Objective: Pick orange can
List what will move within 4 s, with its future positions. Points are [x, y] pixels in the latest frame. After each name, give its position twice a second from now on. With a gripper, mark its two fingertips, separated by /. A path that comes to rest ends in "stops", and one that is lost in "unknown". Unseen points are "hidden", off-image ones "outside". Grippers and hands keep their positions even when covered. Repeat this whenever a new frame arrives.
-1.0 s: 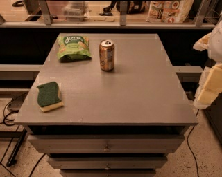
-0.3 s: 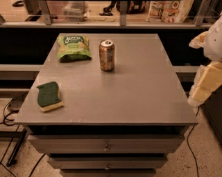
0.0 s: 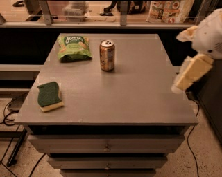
orange can: [107, 56] [107, 56] [107, 56] [107, 56] [107, 56] [107, 55] [108, 54] [108, 54] [110, 44]
robot gripper: [175, 90]/[177, 38] [161, 83]/[164, 34] [160, 84]/[162, 35] [139, 78]/[147, 36] [119, 72]/[131, 37] [105, 66]/[119, 38] [102, 62]/[113, 40] [100, 57]/[108, 42] [101, 45]/[108, 34]

